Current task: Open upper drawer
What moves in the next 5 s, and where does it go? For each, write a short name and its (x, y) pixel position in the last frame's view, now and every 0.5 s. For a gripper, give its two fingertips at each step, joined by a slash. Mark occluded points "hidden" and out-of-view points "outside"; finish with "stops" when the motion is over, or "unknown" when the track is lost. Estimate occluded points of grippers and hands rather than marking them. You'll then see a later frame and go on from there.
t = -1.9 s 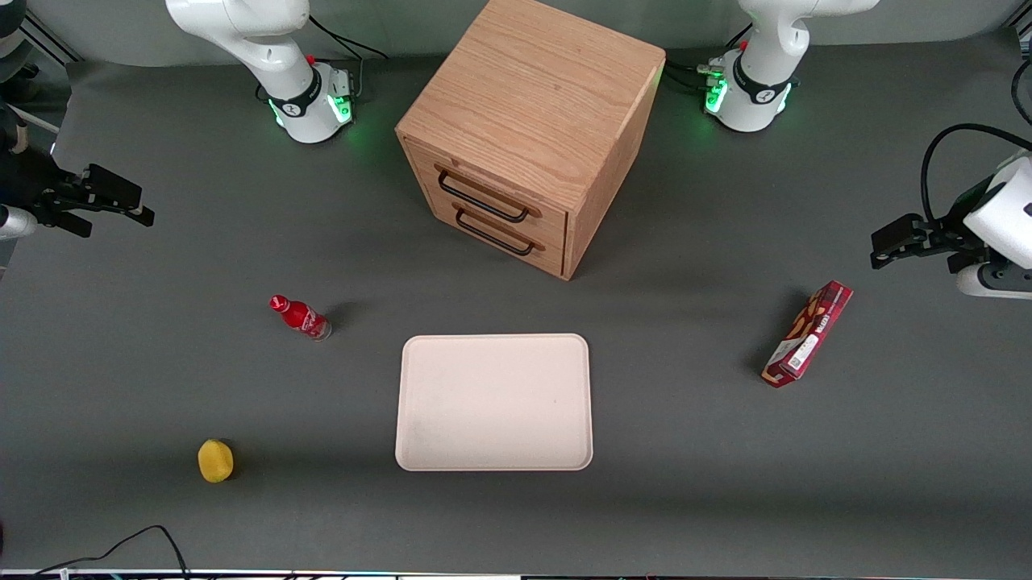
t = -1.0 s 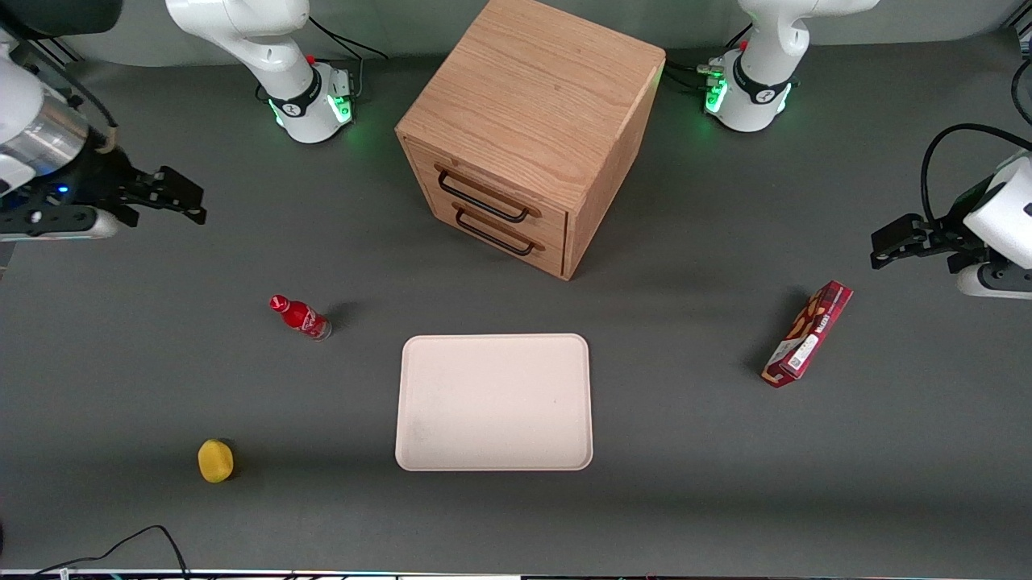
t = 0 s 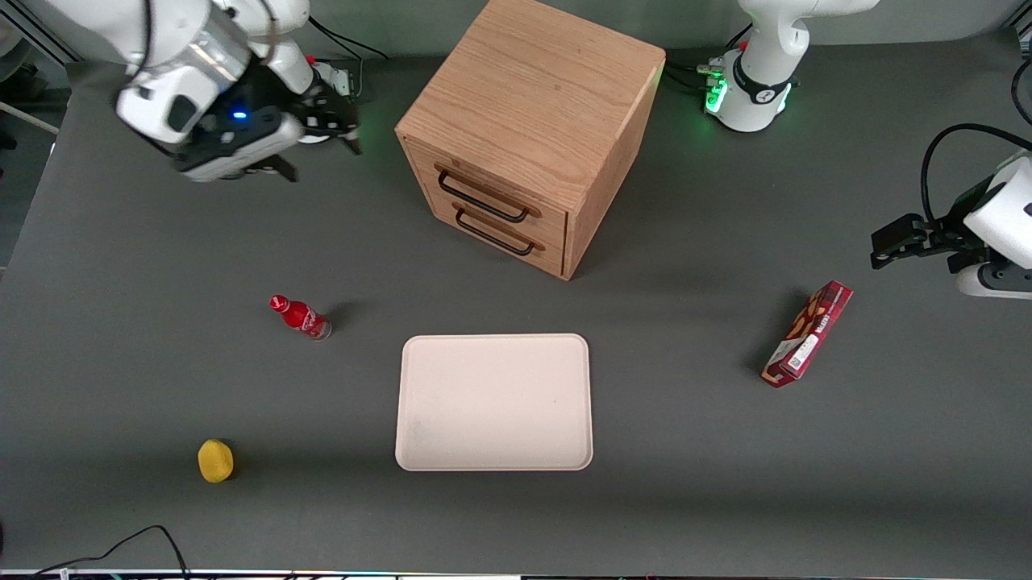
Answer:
gripper: (298, 177)/(357, 153) (371, 249)/(417, 212) (429, 270)/(461, 223) (448, 266)/(475, 219) (451, 260)/(476, 215) (457, 246)/(480, 201) (457, 238)/(481, 192) (459, 238)/(482, 193) (462, 241)/(485, 197) stops

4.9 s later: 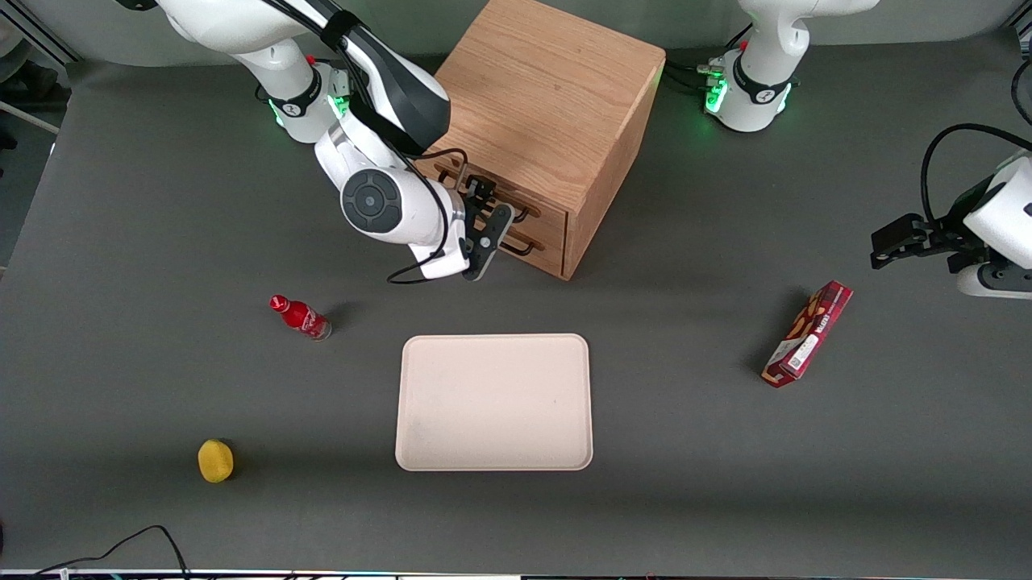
upper wooden drawer with black handle: (519, 135) (519, 135) (514, 145) (504, 160) (493, 180) (482, 198) (474, 212) (466, 225) (458, 238) (454, 246) (452, 250)
gripper: (467, 244)/(490, 201) (467, 248)/(490, 205) (462, 256)/(486, 213) (451, 275)/(476, 233) (437, 300)/(464, 258) (420, 319)/(448, 277) (410, 334)/(438, 292) (398, 344)/(426, 302) (382, 356)/(411, 314) (371, 363)/(402, 321) (370, 371)/(402, 328)

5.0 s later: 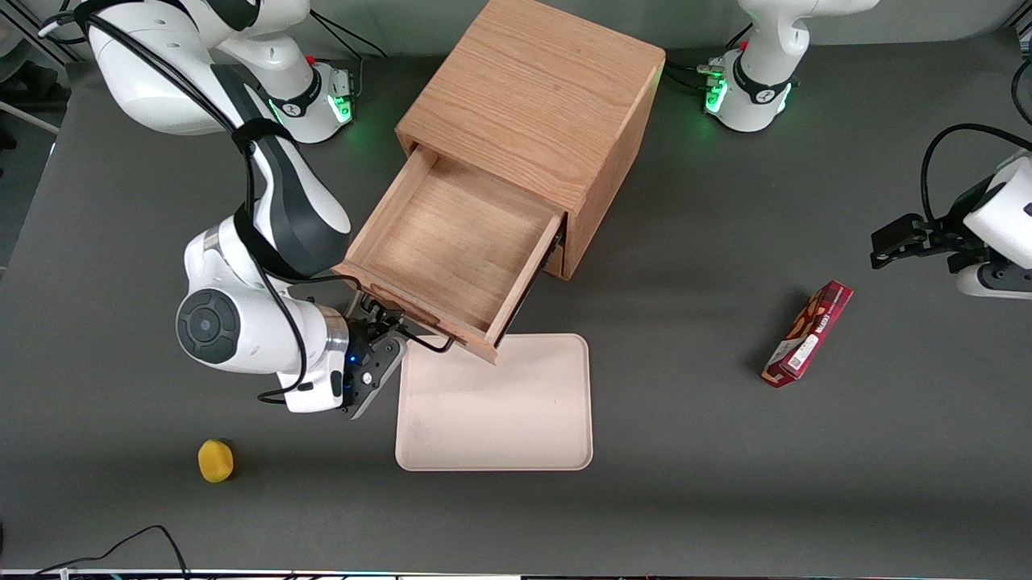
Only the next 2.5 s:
gripper: (370, 371)/(402, 328) (357, 376)/(391, 332) (302, 340)/(342, 291) (199, 267)/(249, 223) (112, 202)/(173, 183) (97, 200)/(160, 191)

